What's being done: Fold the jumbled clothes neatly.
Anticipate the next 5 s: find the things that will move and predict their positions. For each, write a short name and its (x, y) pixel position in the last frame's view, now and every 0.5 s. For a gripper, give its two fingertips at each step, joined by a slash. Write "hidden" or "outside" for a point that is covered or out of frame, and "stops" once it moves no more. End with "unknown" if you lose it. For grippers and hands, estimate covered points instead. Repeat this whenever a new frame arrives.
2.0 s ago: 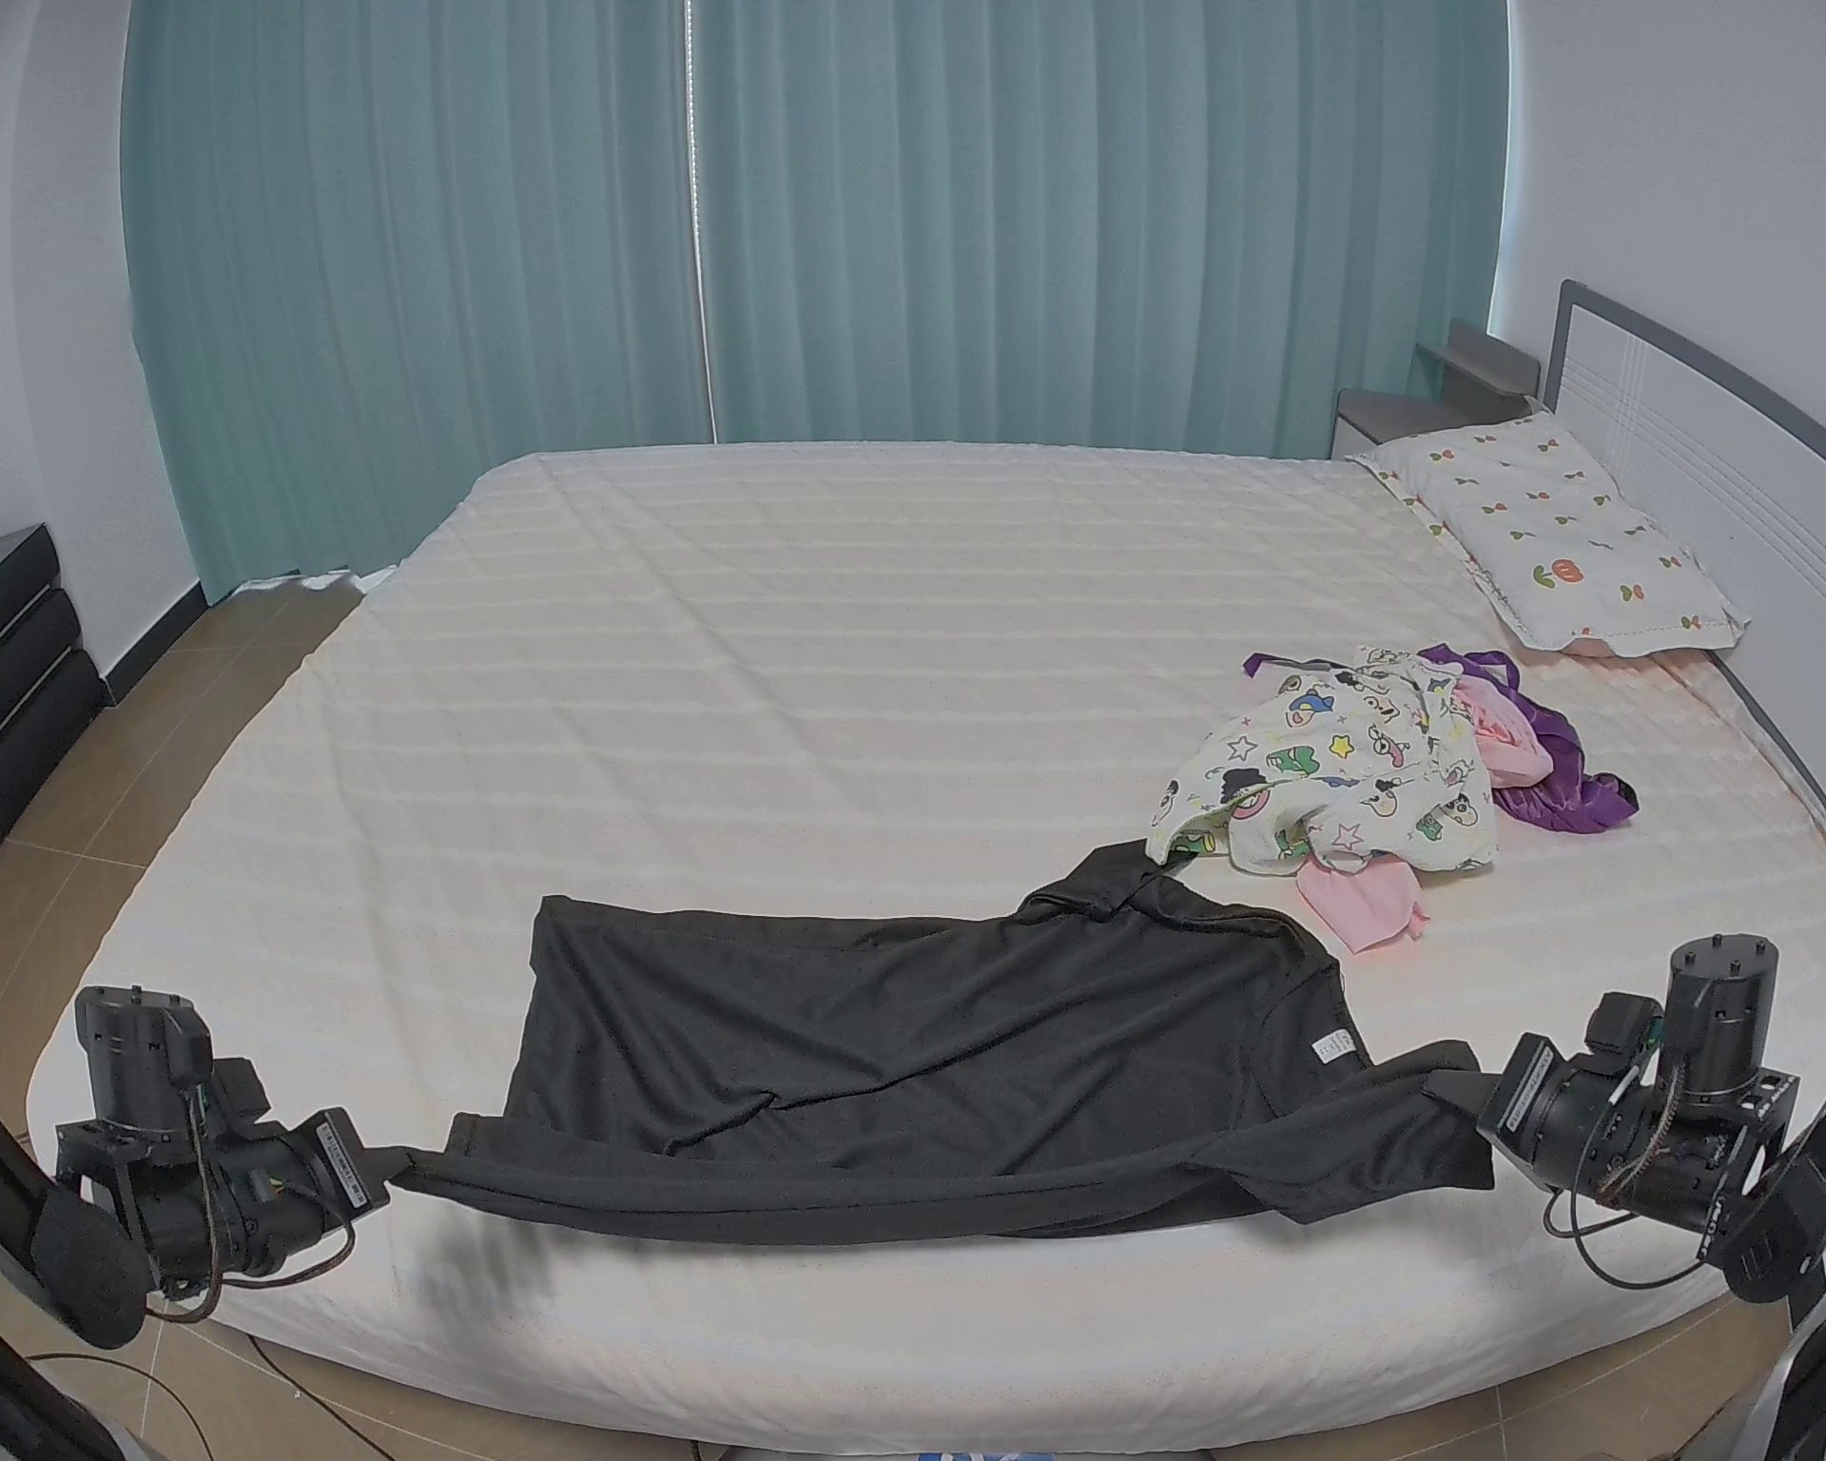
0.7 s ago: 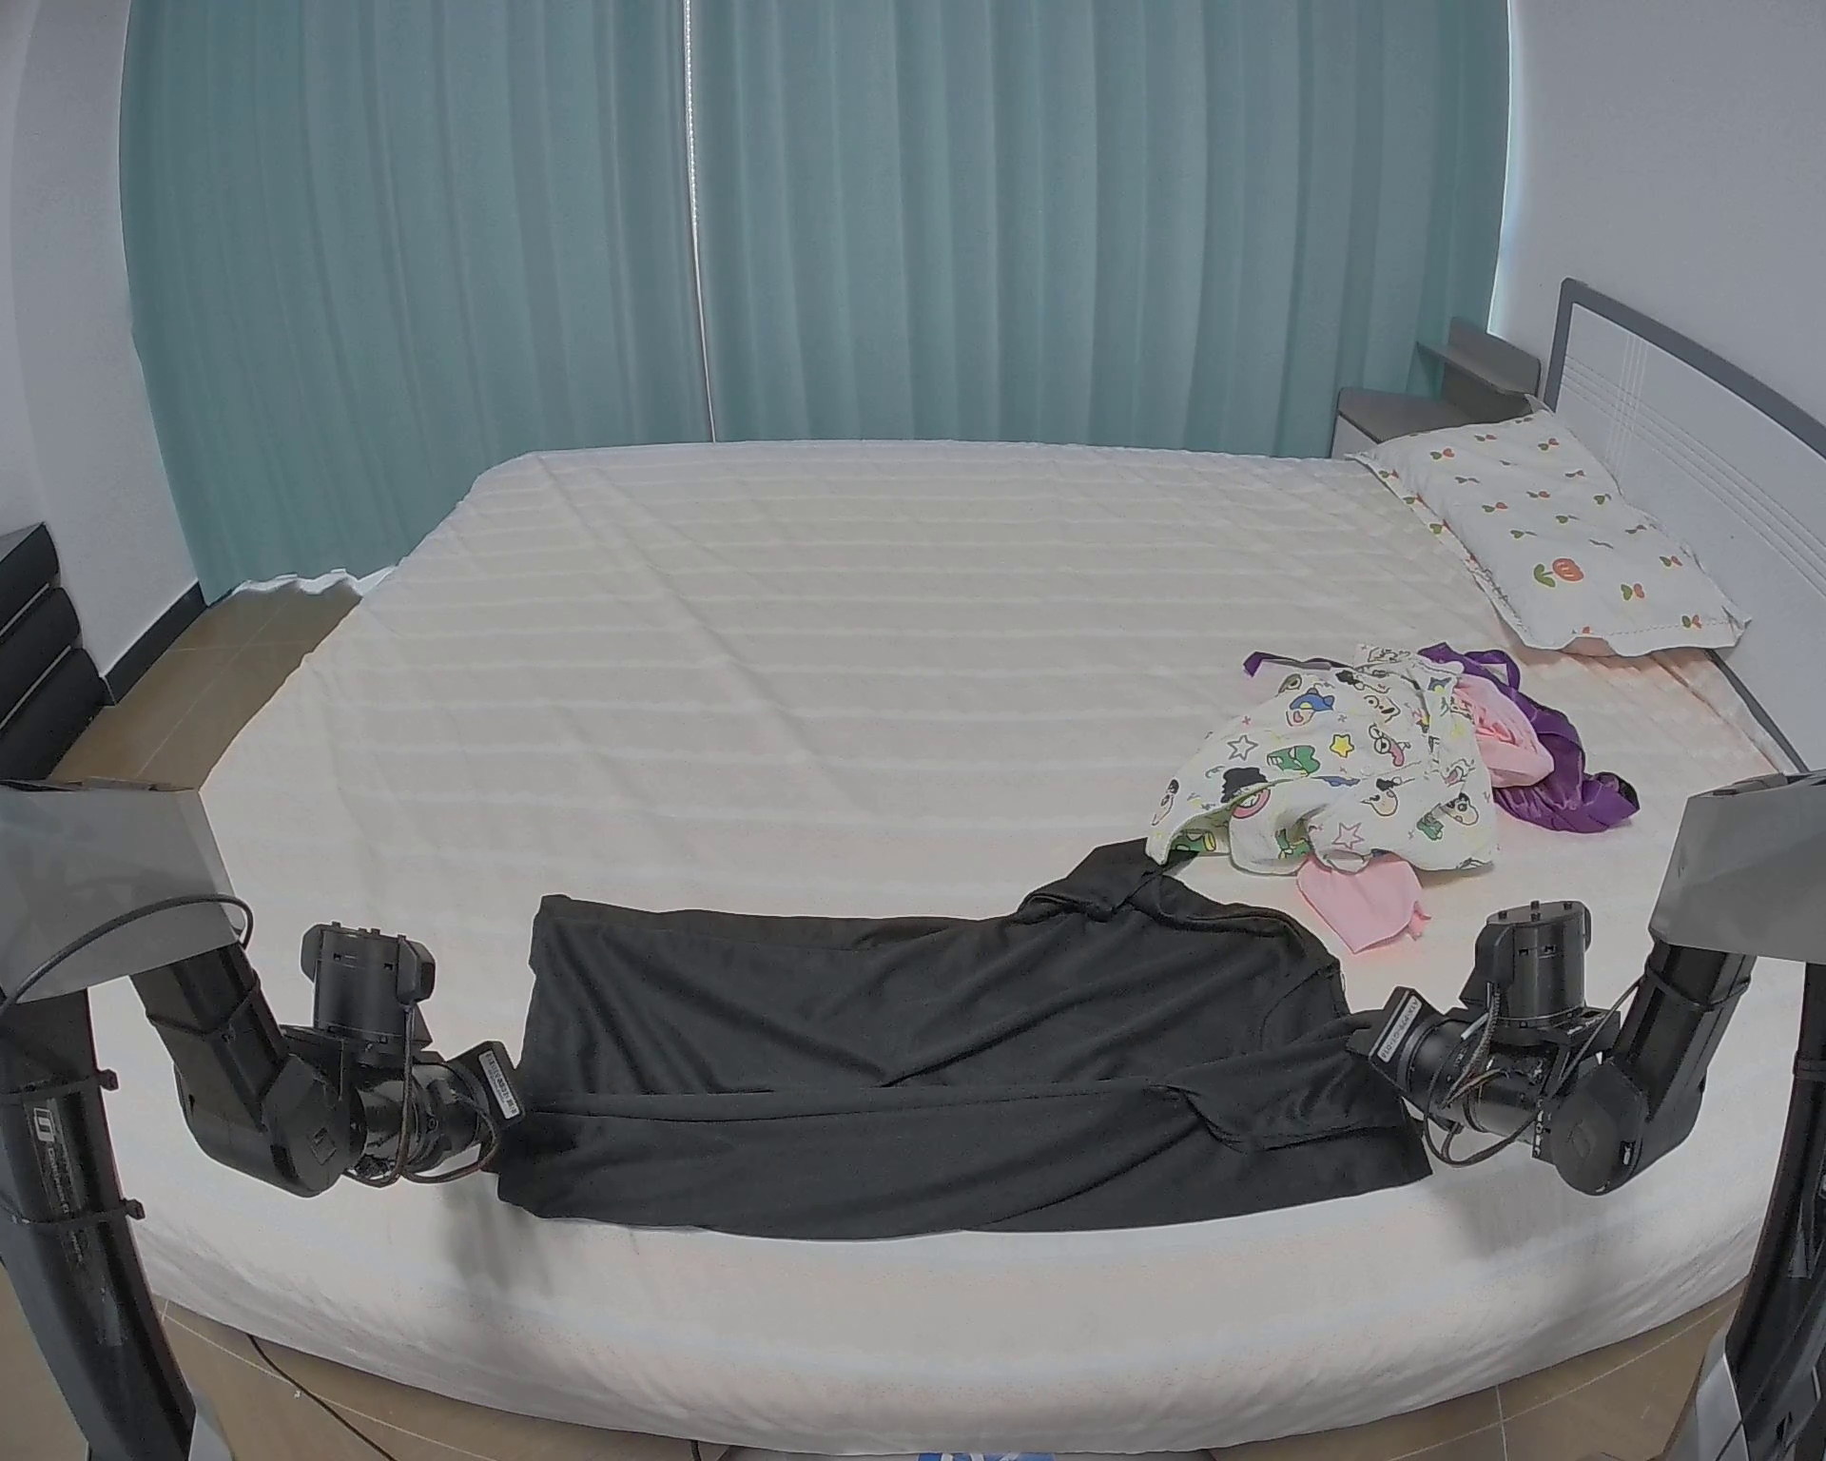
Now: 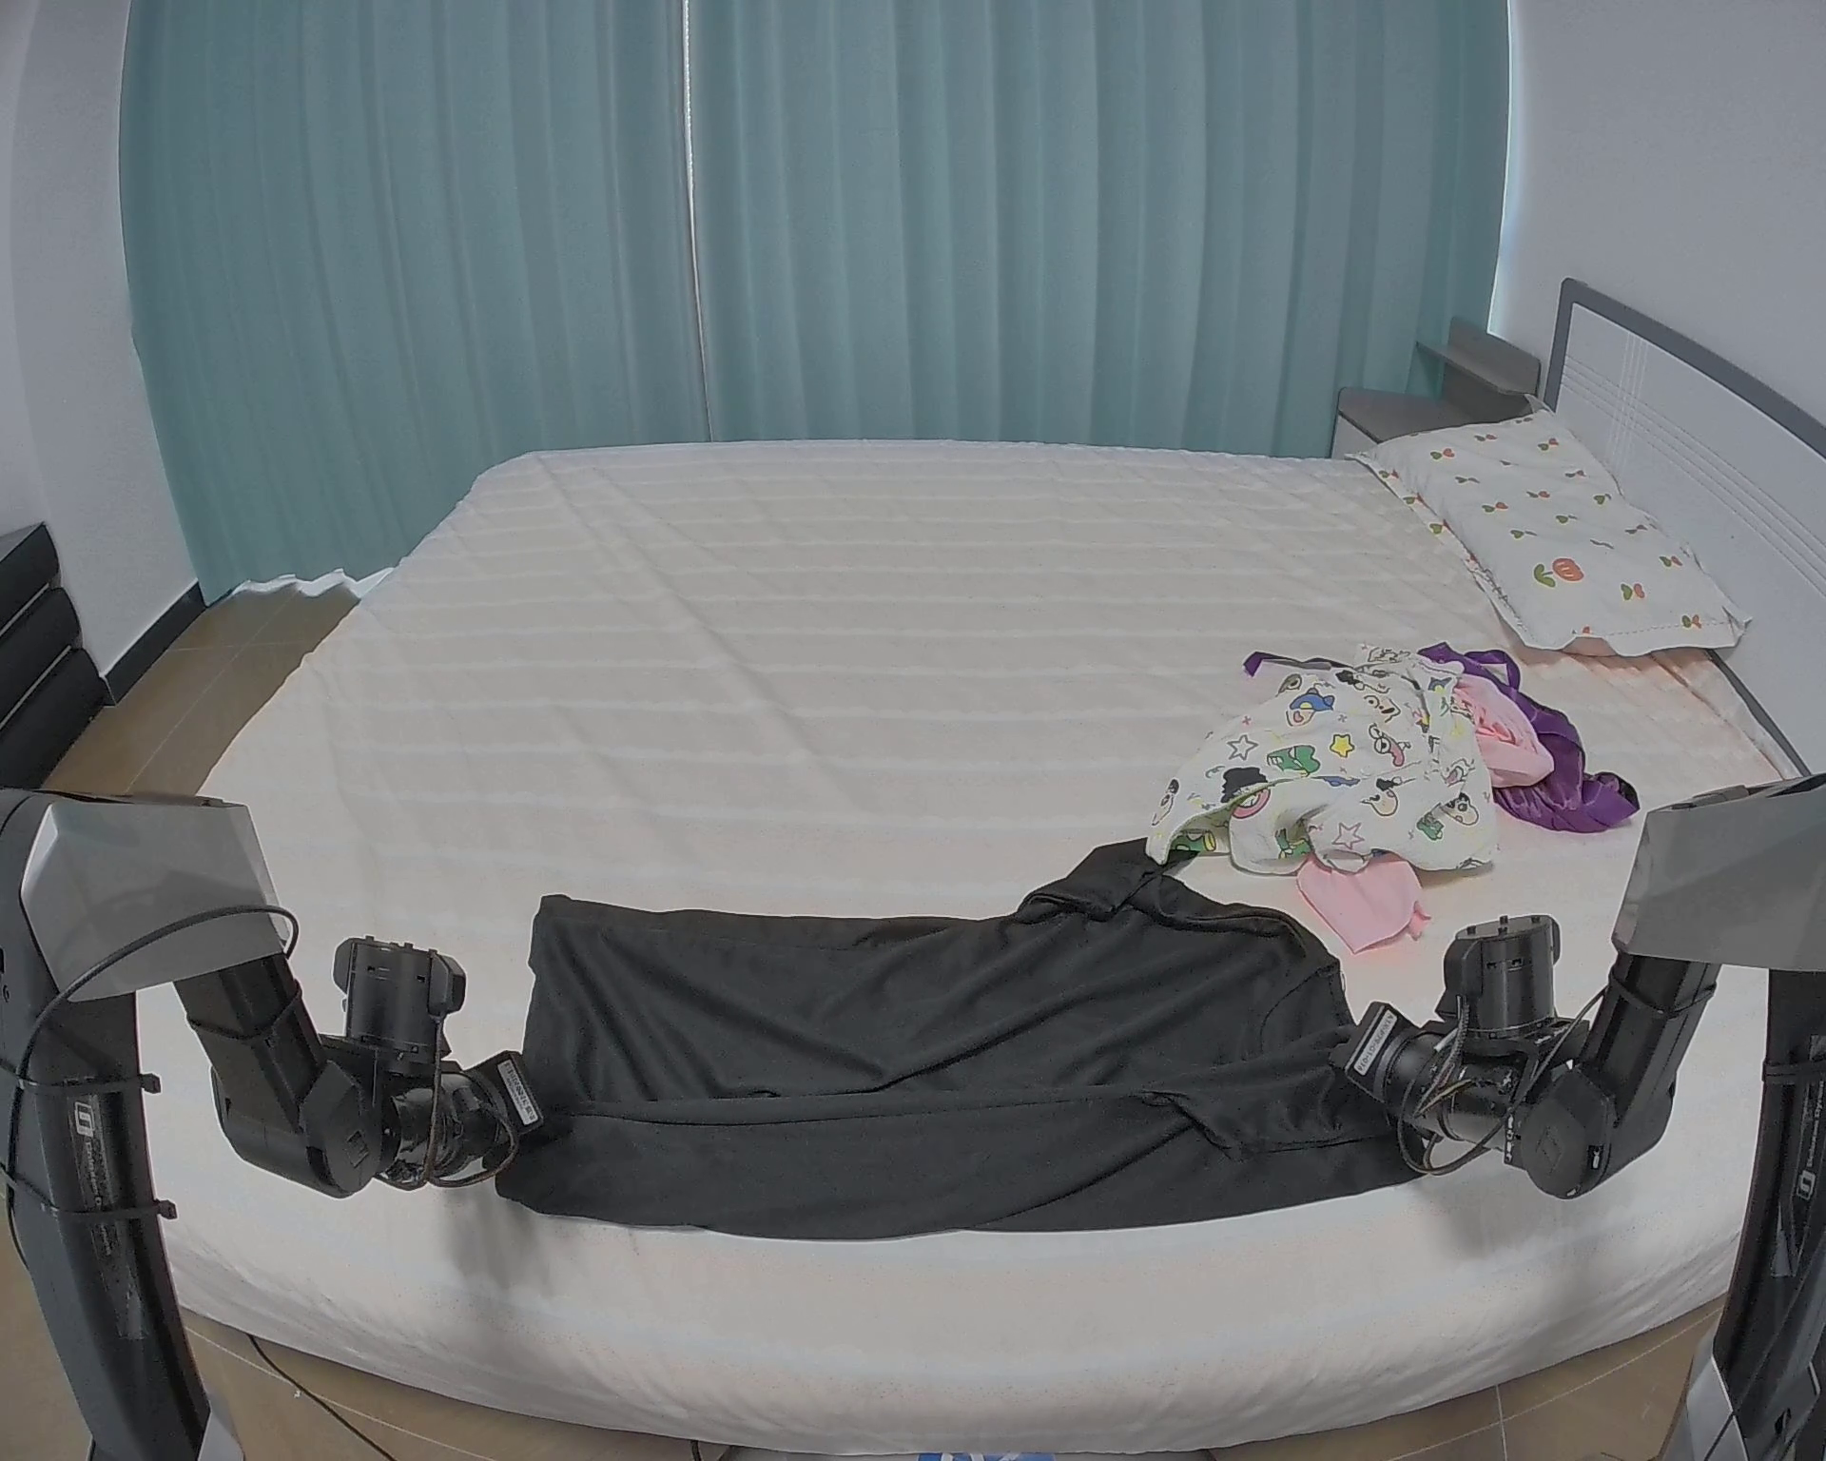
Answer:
black shirt: (959, 1064) (959, 1064) (959, 1064) (959, 1064) (959, 1064) (959, 1064) (959, 1061) (959, 1056) (959, 1024) stops
robot's left gripper: (519, 1111)/(525, 1108) (469, 1133)/(563, 1075) (451, 1156)/(530, 1069) (461, 1173)/(530, 1076) (473, 1183)/(540, 1086) stops
robot's right gripper: (1341, 1045)/(1346, 1048) (1318, 981)/(1393, 1051) (1346, 940)/(1407, 1035) (1364, 976)/(1414, 1076) (1355, 994)/(1407, 1091) (1353, 995)/(1406, 1092) (1351, 998)/(1404, 1095) (1349, 1001)/(1403, 1098) (1345, 1009)/(1400, 1105) stops

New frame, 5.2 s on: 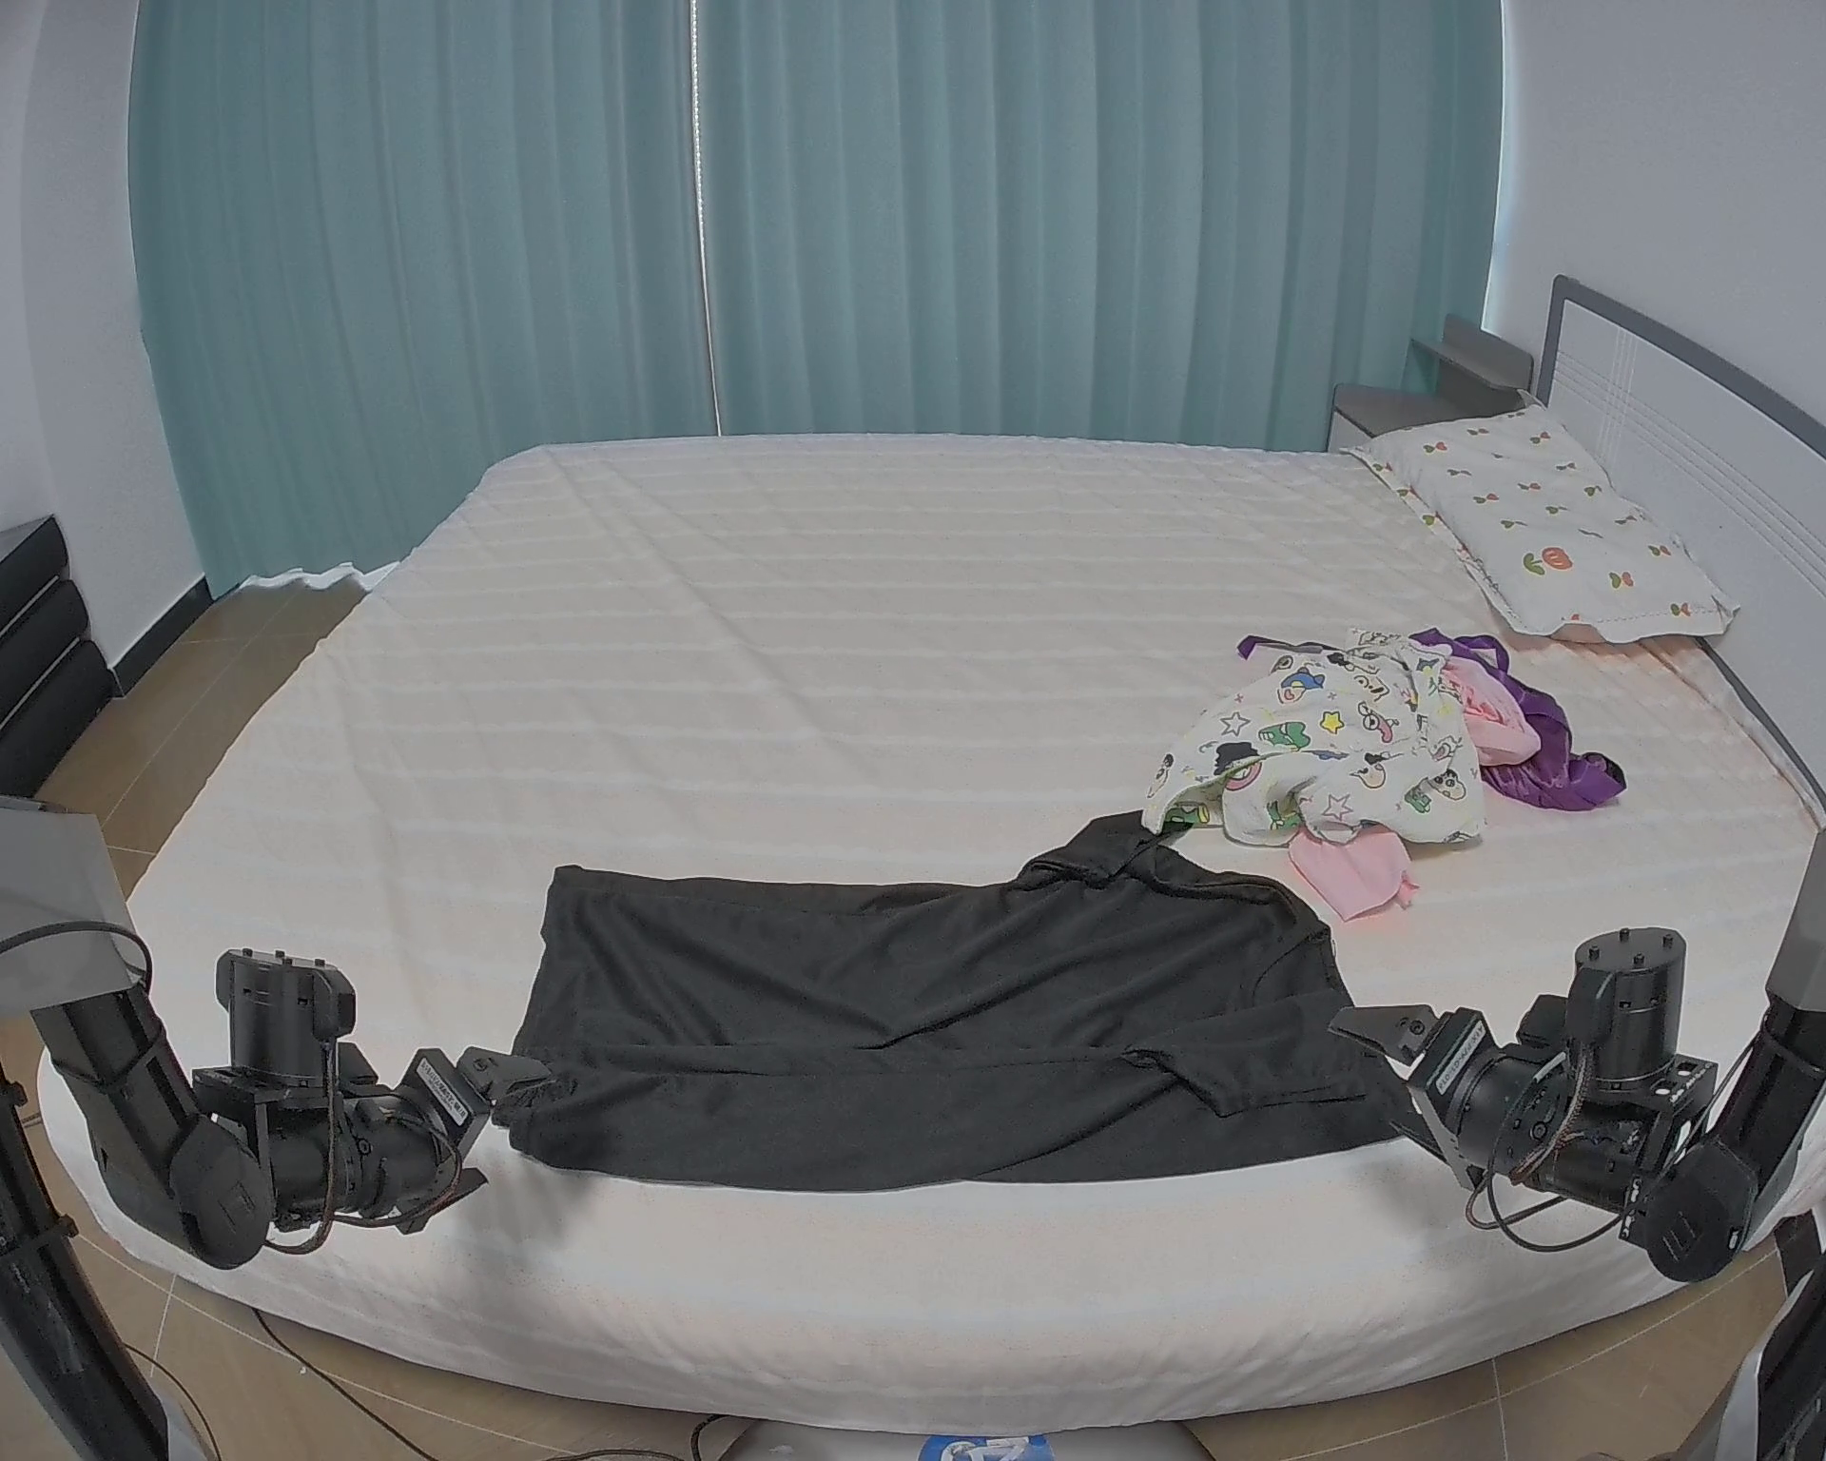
robot's left gripper: (484, 1173)/(547, 1074) (483, 1171)/(546, 1071) (487, 1167)/(547, 1065) (485, 1151)/(546, 1049) (471, 1016)/(536, 918) (500, 915)/(571, 826) (525, 894)/(608, 829) (536, 923)/(619, 863) (544, 927)/(627, 868) (575, 903)/(583, 898) (565, 885)/(570, 881)
robot's right gripper: (1343, 1015)/(1399, 1110) (1339, 1022)/(1396, 1115) (1338, 1023)/(1395, 1117) (1340, 1013)/(1396, 1107) (1341, 1009)/(1398, 1103) (1310, 974)/(1379, 1065) (1267, 878)/(1351, 961) (1250, 873)/(1332, 953) (1243, 858)/(1324, 937) (1228, 832)/(1314, 898) (1220, 824)/(1312, 864)

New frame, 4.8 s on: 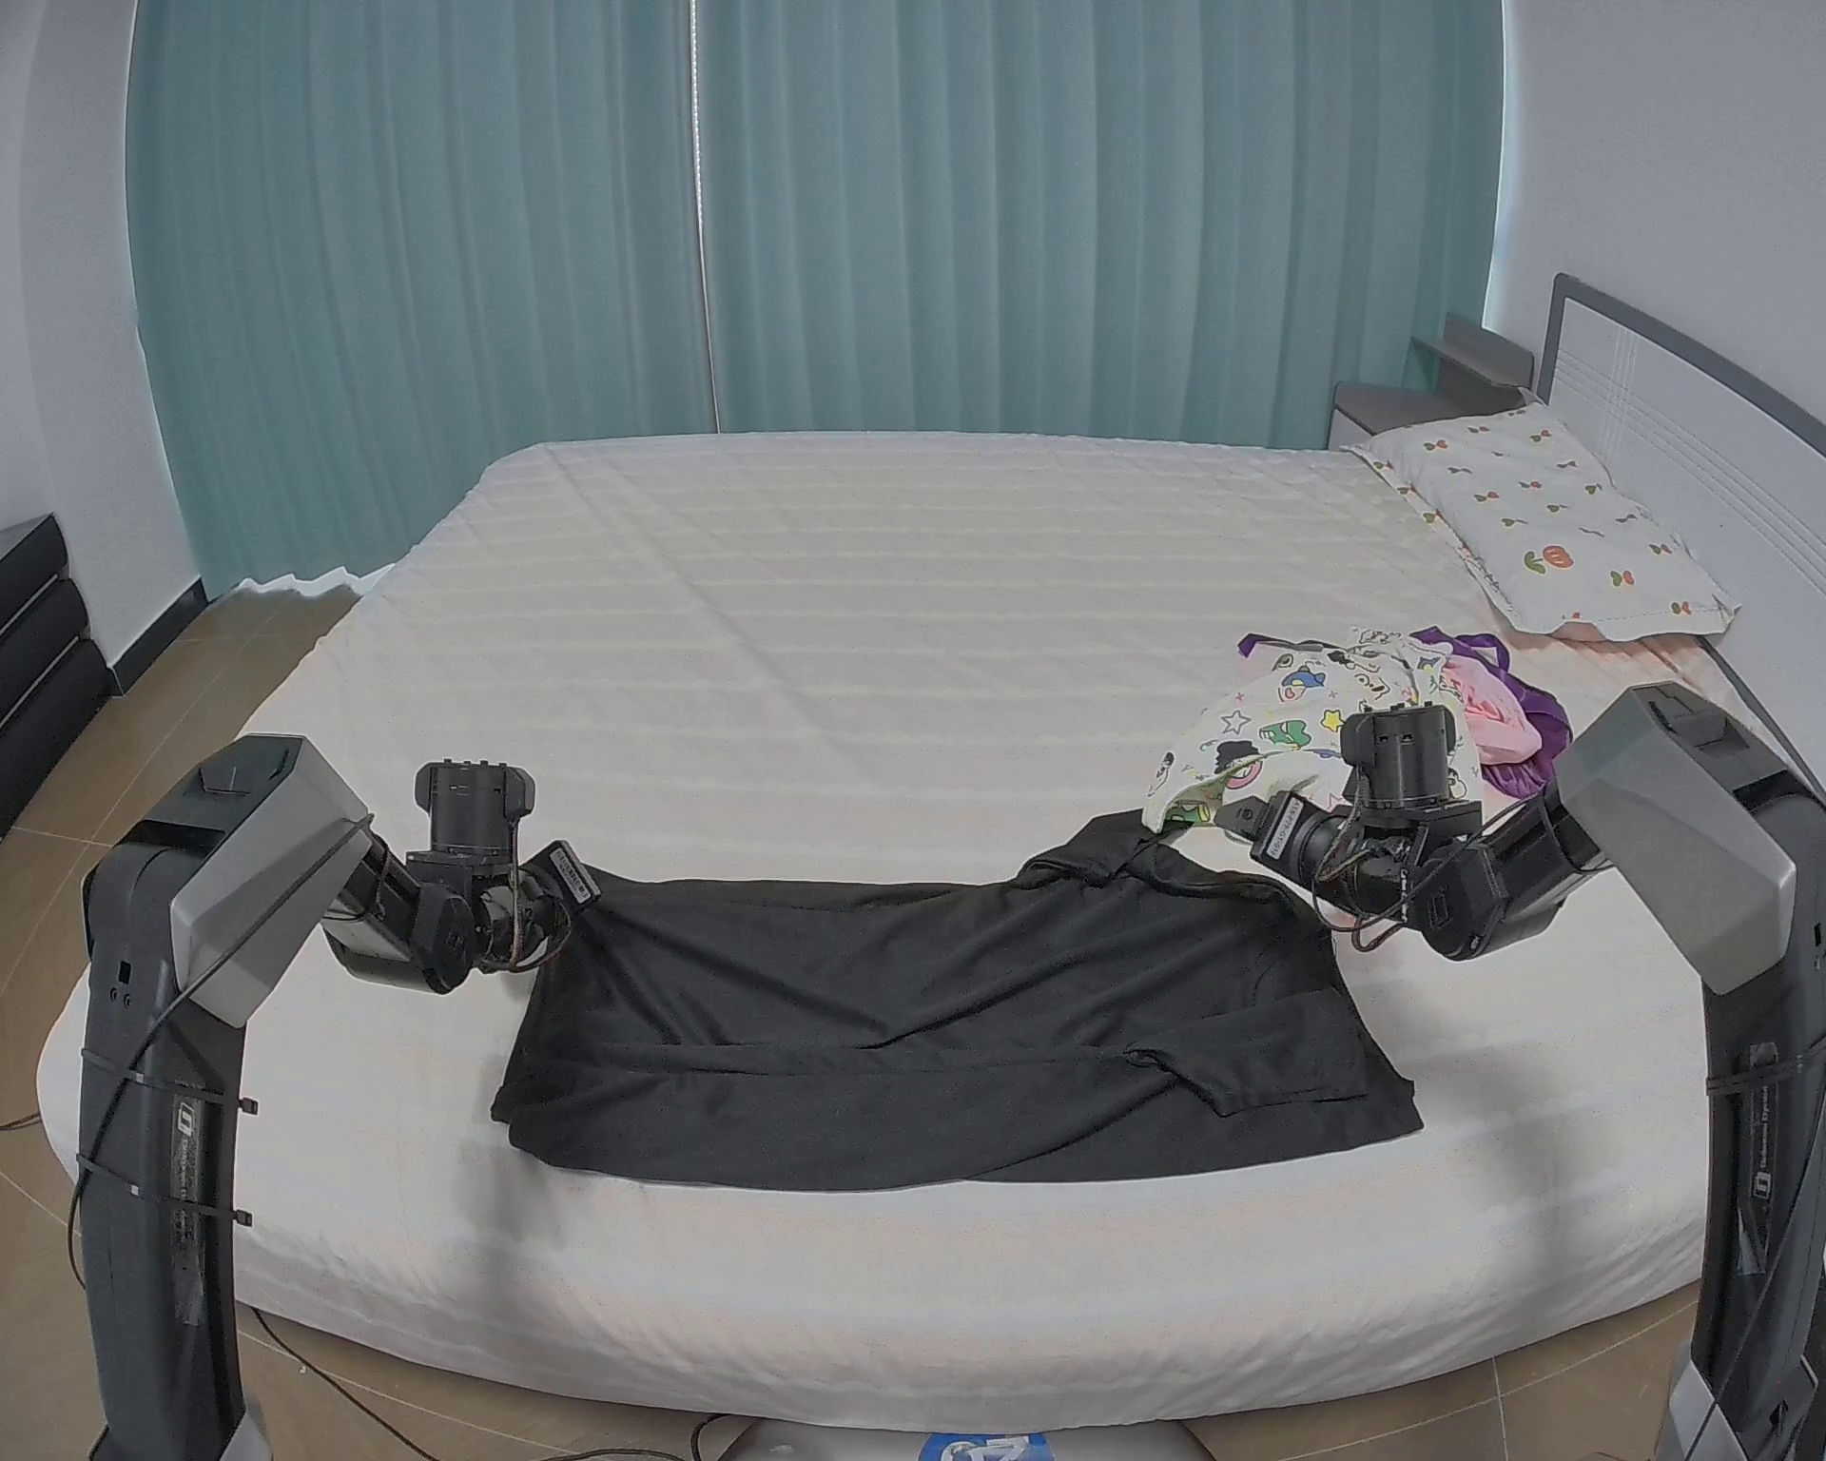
black shirt: (959, 1024) (959, 1022) (959, 1022) (959, 1022) (959, 1022) (959, 1022) (956, 1016) (953, 997) (950, 980) (950, 987) (951, 1007)
robot's left gripper: (564, 897)/(570, 894) (562, 876)/(568, 873) (562, 878)/(567, 875) (560, 879)/(566, 875) (557, 885)/(563, 882) (558, 888)/(563, 884) (548, 873)/(553, 868) (534, 848)/(539, 844) (514, 834)/(519, 829) (514, 843)/(519, 839) (501, 884)/(506, 880)
robot's right gripper: (1227, 812)/(1318, 861) (1209, 832)/(1300, 870) (1197, 835)/(1291, 858) (1179, 851)/(1277, 855) (1153, 858)/(1253, 853) (1187, 861)/(1202, 860) (1241, 811)/(1246, 812) (1273, 756)/(1278, 758) (1284, 742)/(1289, 744) (1295, 756)/(1299, 758) (1321, 831)/(1326, 833)

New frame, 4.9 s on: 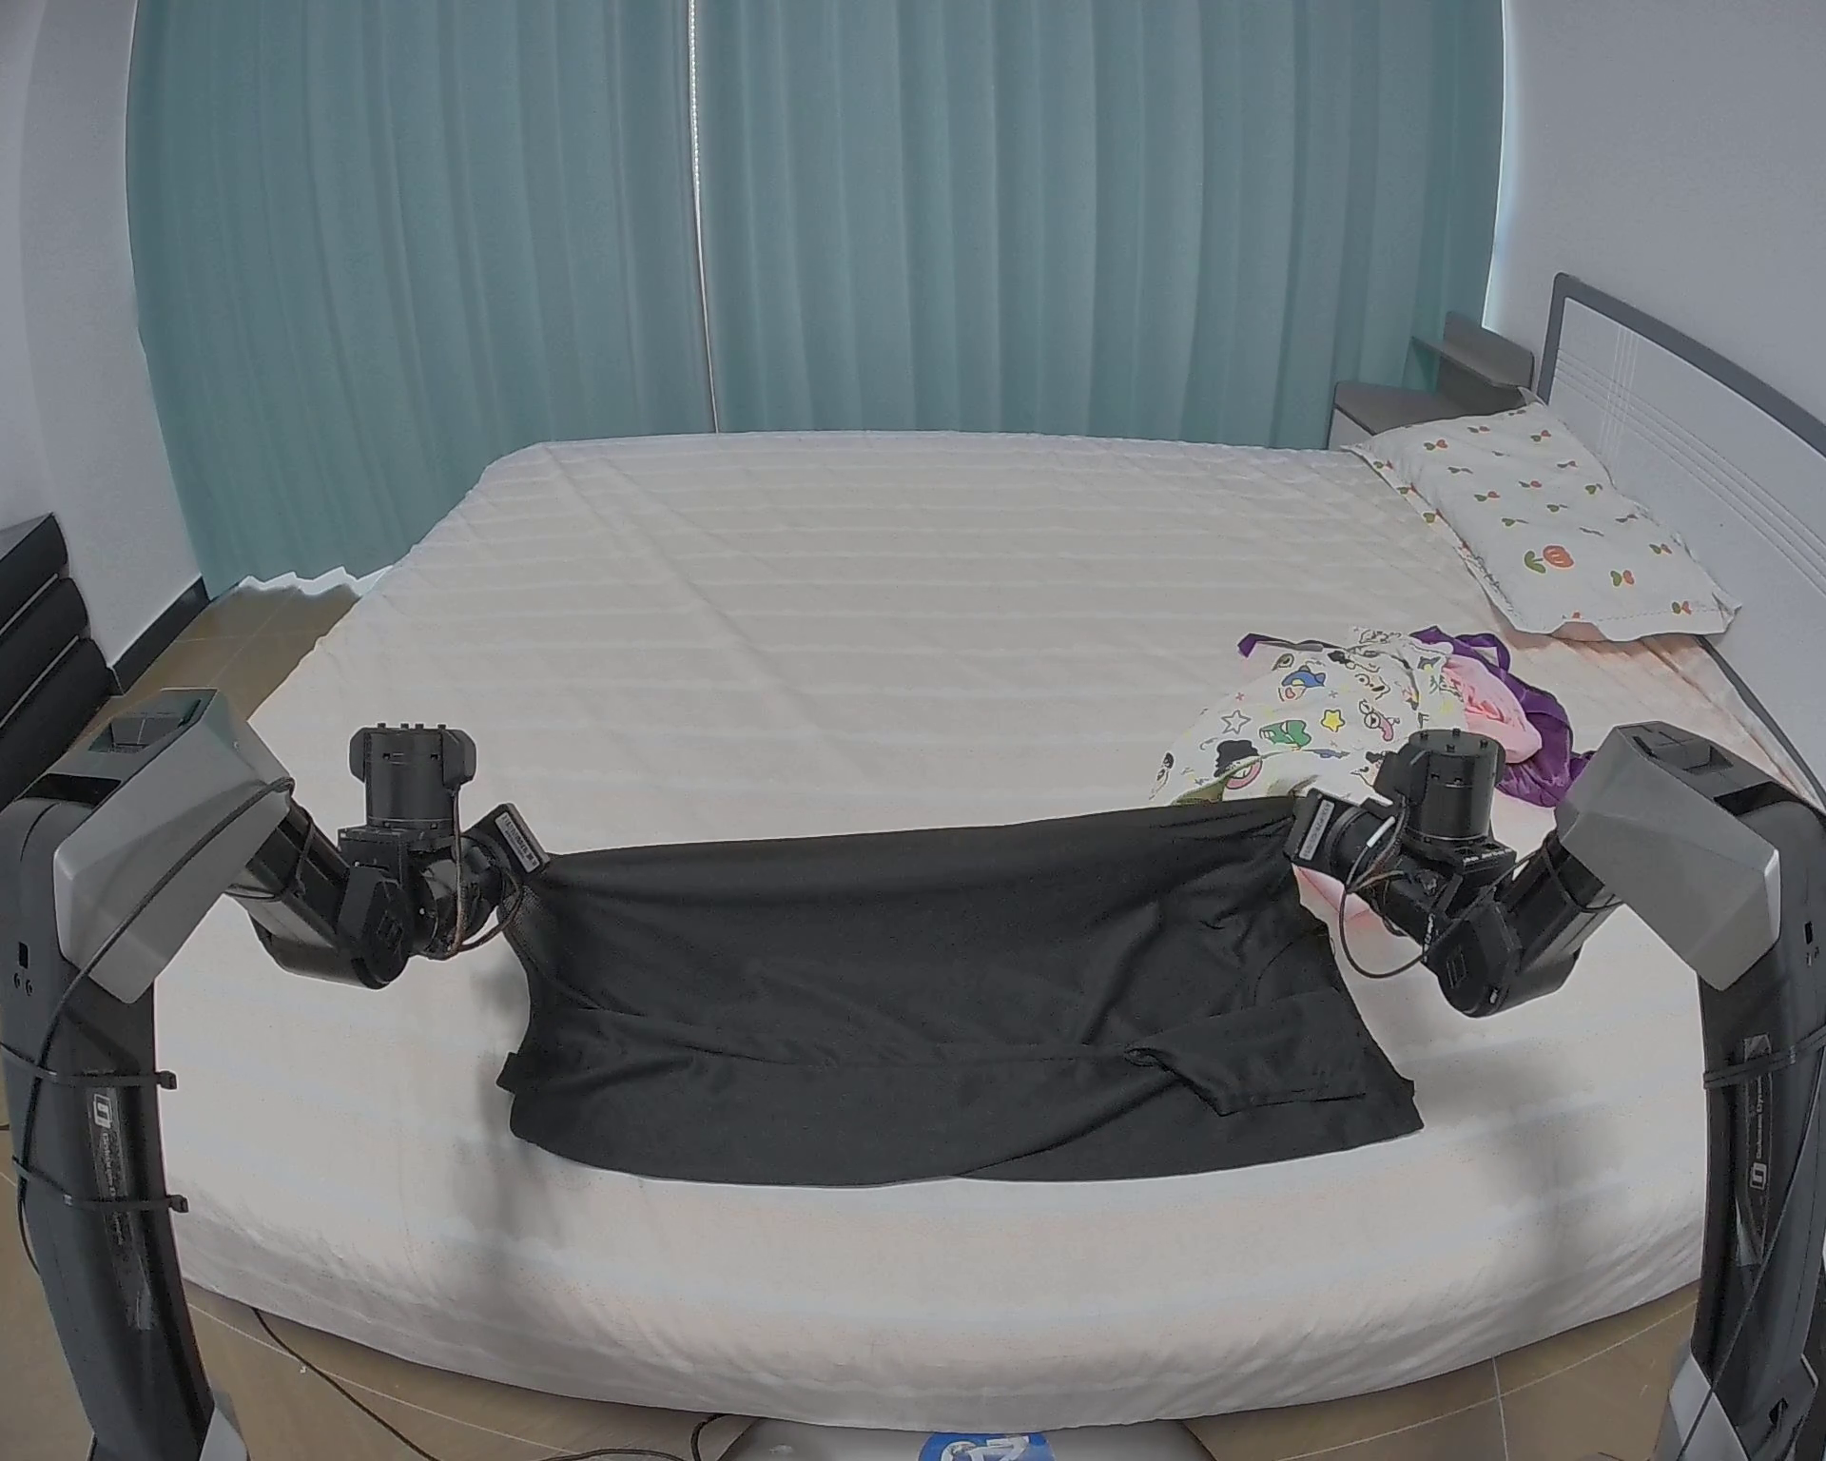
black shirt: (950, 1002) (955, 1030) (959, 1047) (959, 1047) (959, 1047) (959, 1047) (959, 1048) (959, 1050) (959, 1050) (955, 1030) (952, 1011)
robot's left gripper: (503, 868)/(509, 864) (499, 972)/(505, 969) (511, 1042)/(536, 1030) (468, 1045)/(561, 986) (455, 1008)/(524, 914) (477, 1030)/(531, 923) (476, 1040)/(531, 933) (480, 1051)/(536, 945) (480, 1055)/(536, 949) (499, 1069)/(554, 959) (508, 1074)/(563, 963)
robot's right gripper: (1314, 809)/(1319, 811) (1335, 923)/(1340, 924) (1314, 987)/(1336, 990) (1315, 921)/(1404, 949) (1264, 891)/(1349, 934) (1197, 894)/(1284, 936) (1248, 939)/(1252, 942) (1283, 944)/(1290, 948) (1275, 896)/(1352, 966) (1316, 914)/(1381, 1018) (1290, 940)/(1351, 1047)

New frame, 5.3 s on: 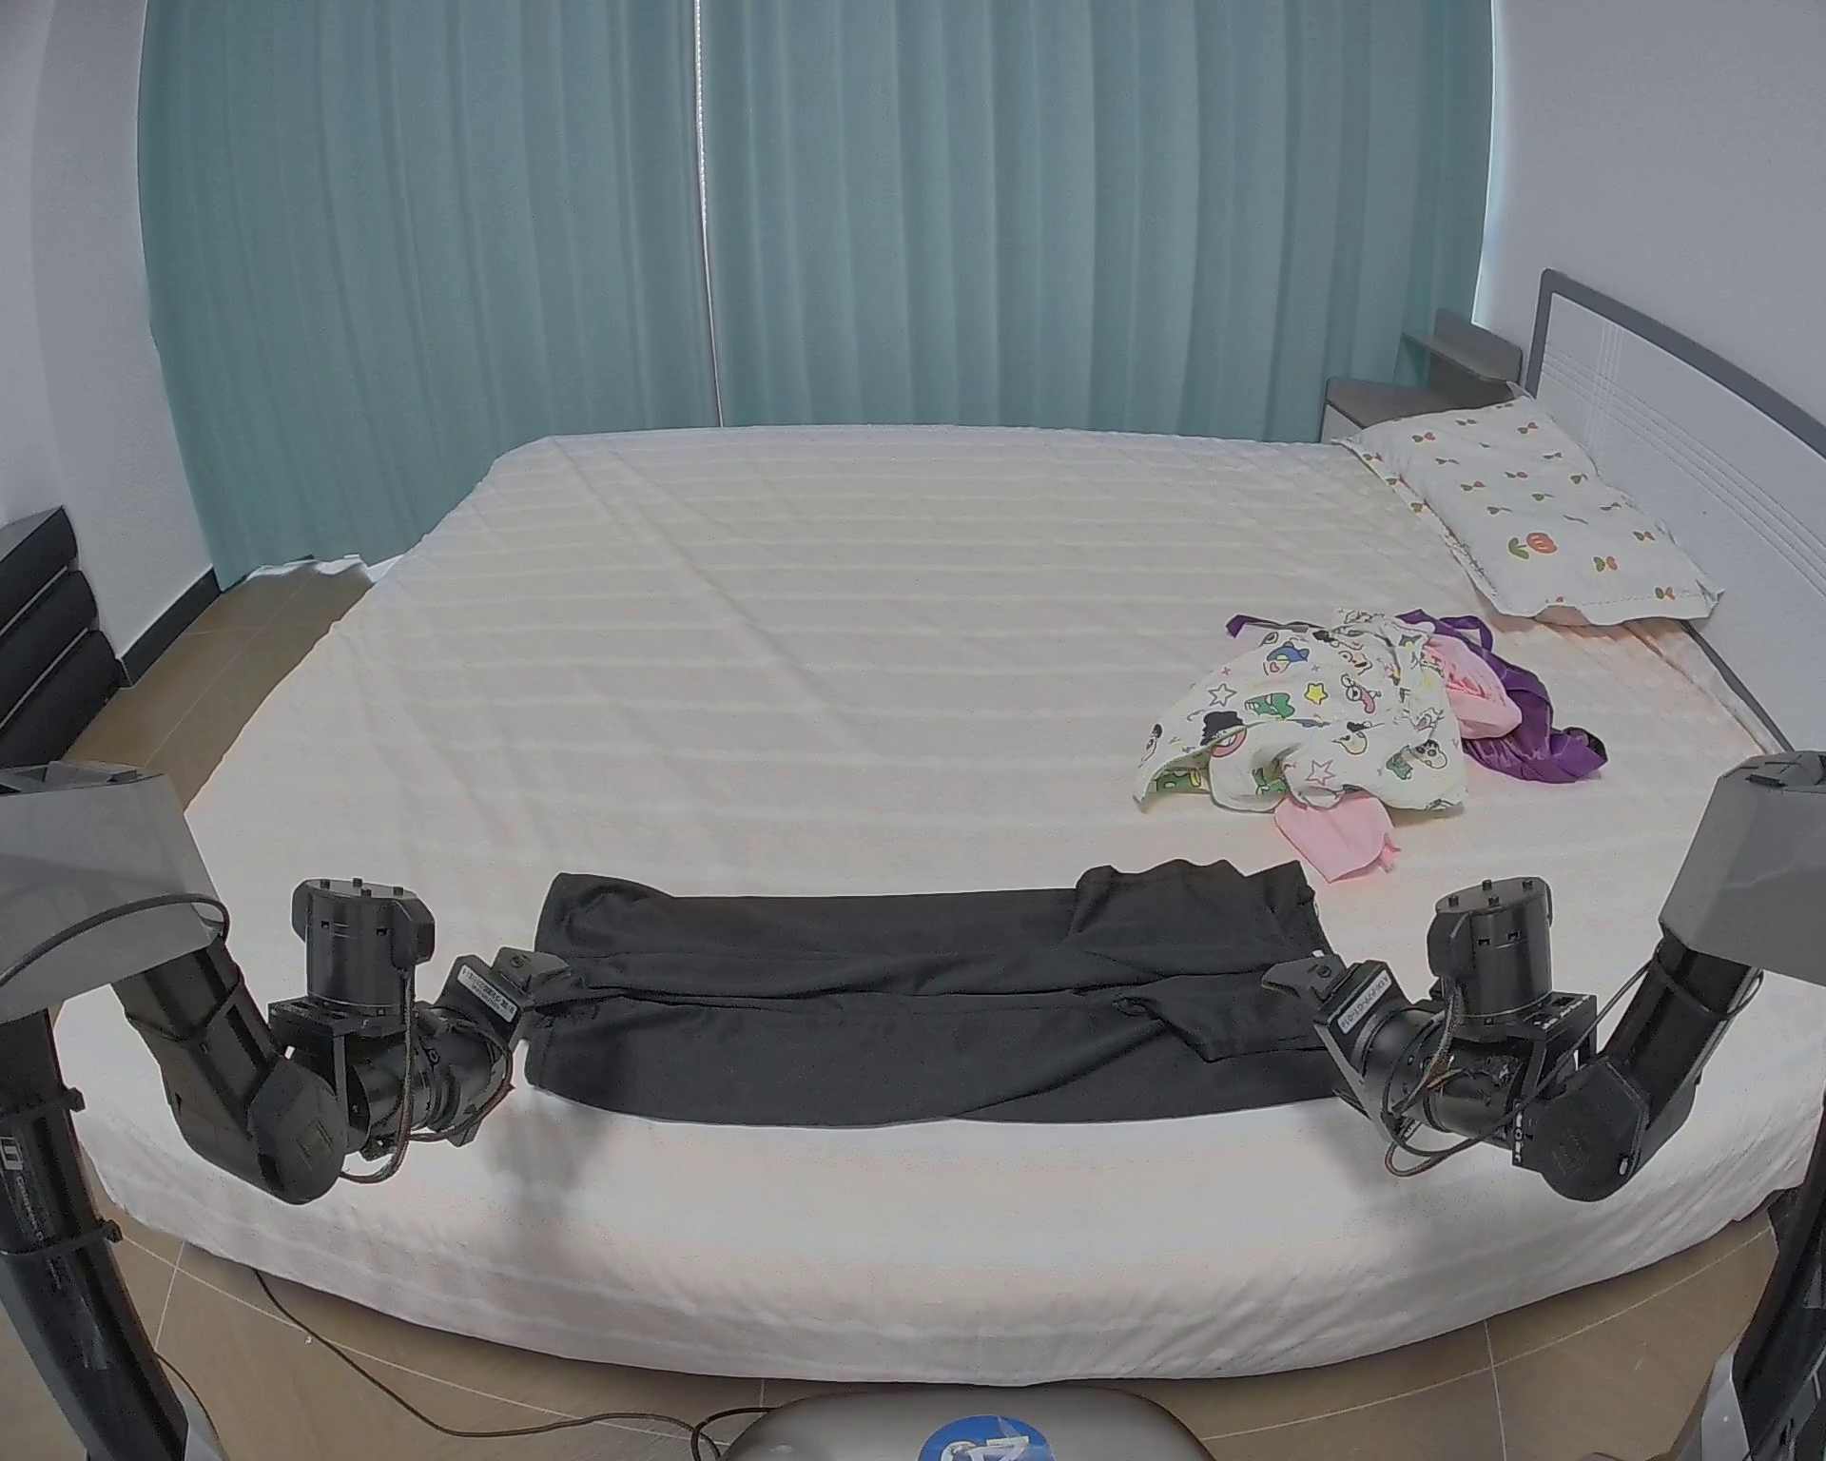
black shirt: (950, 999) (948, 970) (947, 959) (947, 959) (947, 959) (947, 959) (947, 959) (947, 956) (947, 977) (947, 1002) (950, 1007)
robot's left gripper: (510, 1081)/(565, 970) (521, 1097)/(580, 989) (561, 1065)/(624, 962) (569, 1066)/(633, 967) (571, 1050)/(625, 977) (590, 1024)/(594, 1019) (584, 1025)/(588, 1019) (570, 1032)/(574, 1026) (548, 1053)/(552, 1047) (542, 1097)/(547, 1092) (499, 1127)/(580, 1038)
robot's right gripper: (1274, 976)/(1339, 1080) (1270, 992)/(1335, 1094) (1263, 999)/(1329, 1099) (1260, 1004)/(1327, 1103) (1258, 998)/(1324, 1097) (1256, 972)/(1318, 1072) (1239, 956)/(1291, 1038) (1280, 1011)/(1283, 1016) (1304, 1045)/(1309, 1050) (1310, 1087)/(1315, 1092) (1288, 1022)/(1369, 1105)

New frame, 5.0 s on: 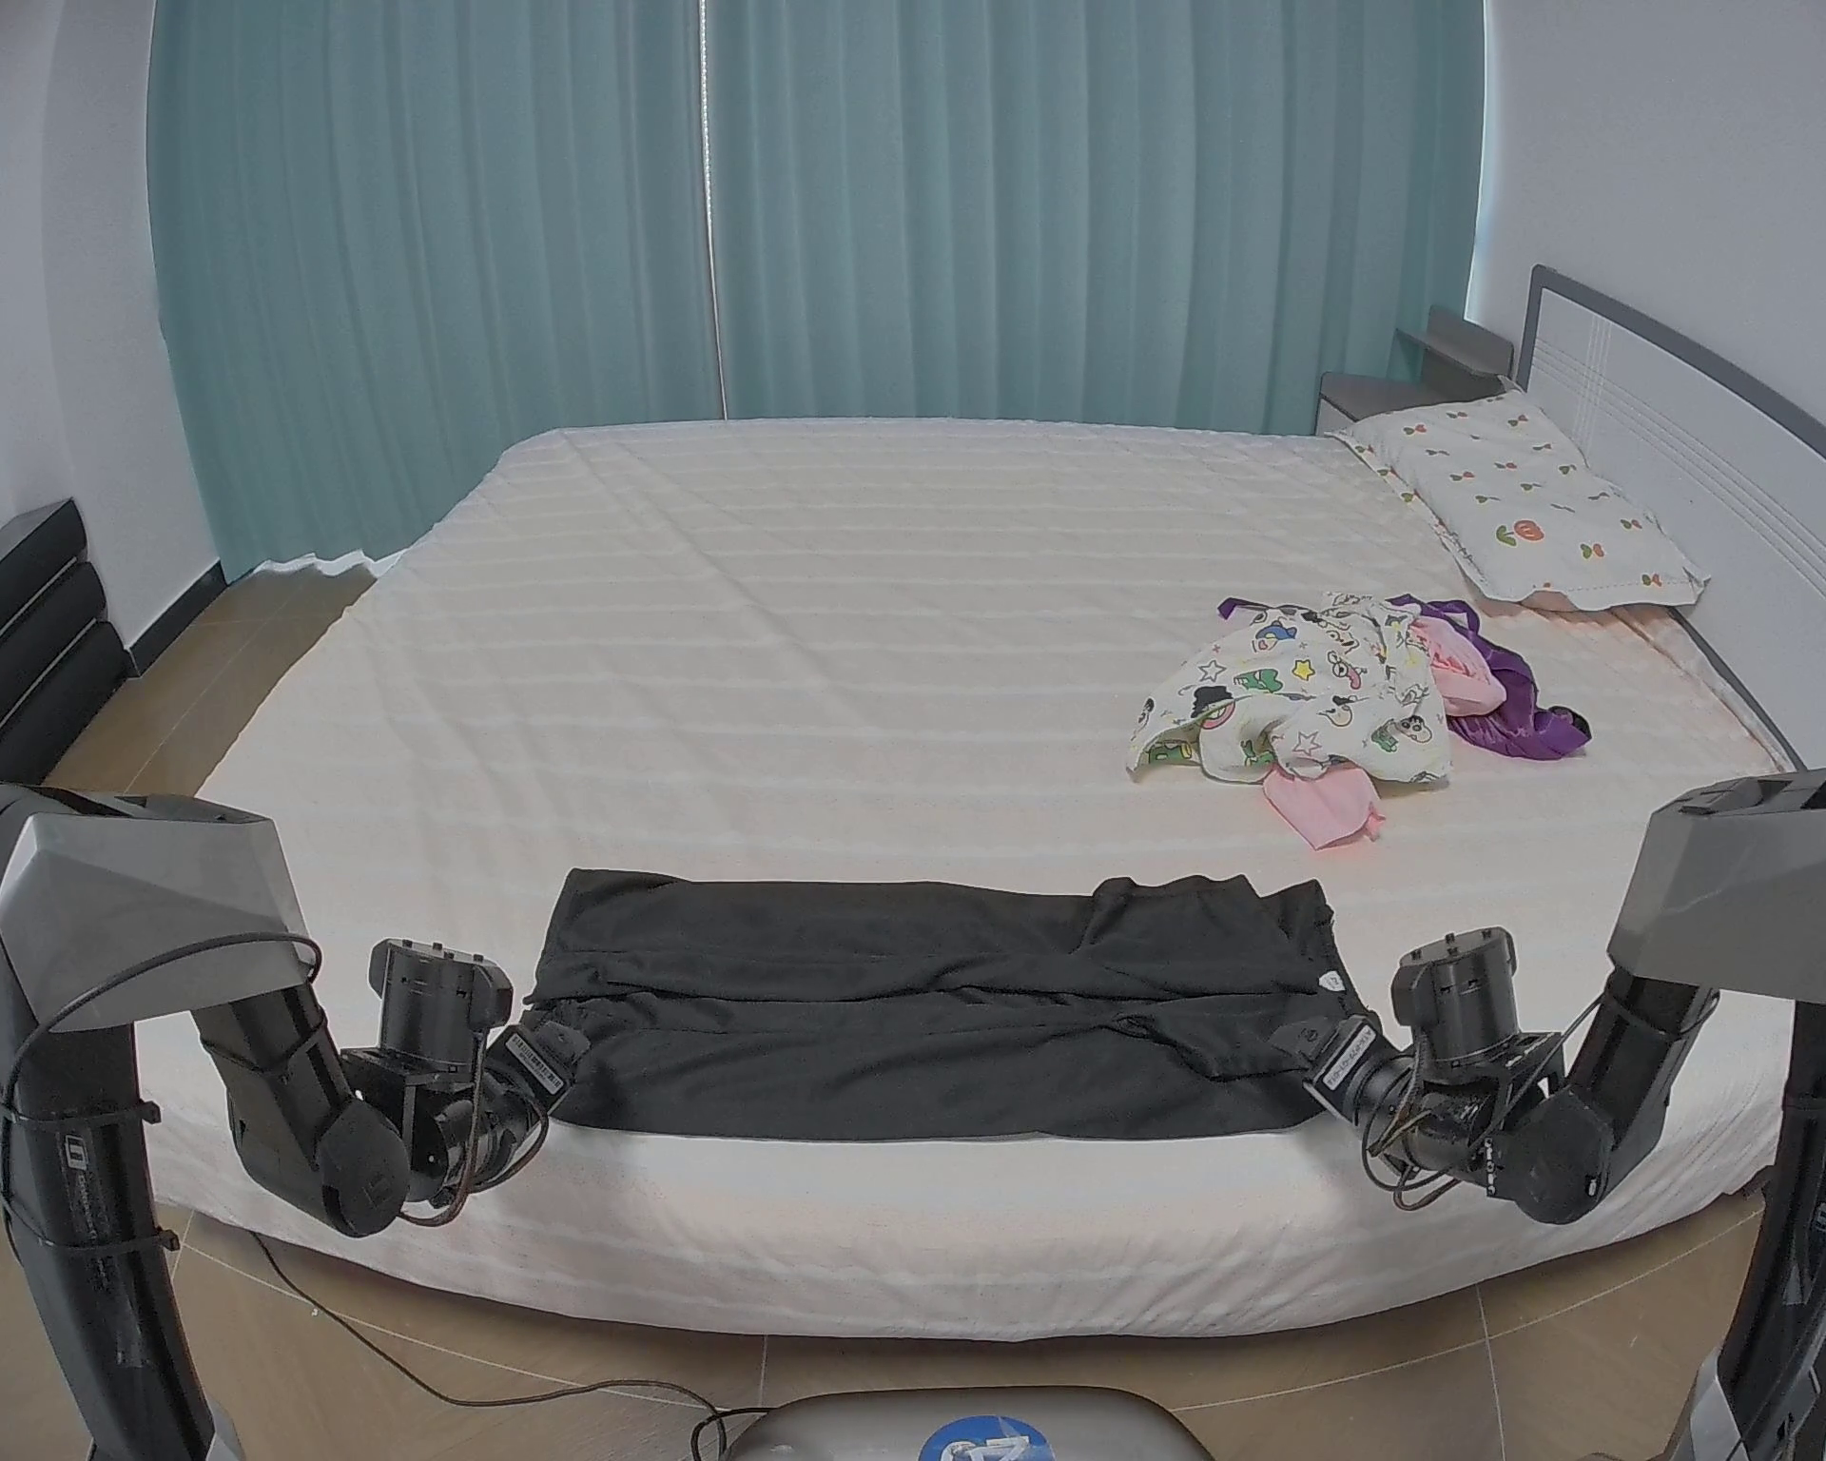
black shirt: (950, 1007) (950, 1007) (950, 1050) (950, 1068) (955, 1071) (979, 1076) (986, 1109) (990, 1150) stops
robot's left gripper: (499, 1127)/(580, 1038) (474, 1053)/(548, 955) (474, 1052)/(547, 954) (477, 1049)/(549, 951) (479, 1053)/(551, 955) (480, 1055)/(551, 957) (482, 1048)/(553, 950) (496, 1030)/(570, 937) (524, 1015)/(608, 938) (539, 1007)/(618, 946) (565, 978)/(570, 974)
robot's right gripper: (1288, 1022)/(1369, 1105) (1333, 952)/(1407, 1044) (1327, 965)/(1401, 1054) (1324, 970)/(1399, 1059) (1321, 972)/(1396, 1061) (1320, 971)/(1396, 1061) (1319, 968)/(1393, 1057) (1315, 974)/(1390, 1062) (1310, 983)/(1386, 1070) (1307, 981)/(1382, 1068) (1301, 951)/(1380, 1034)

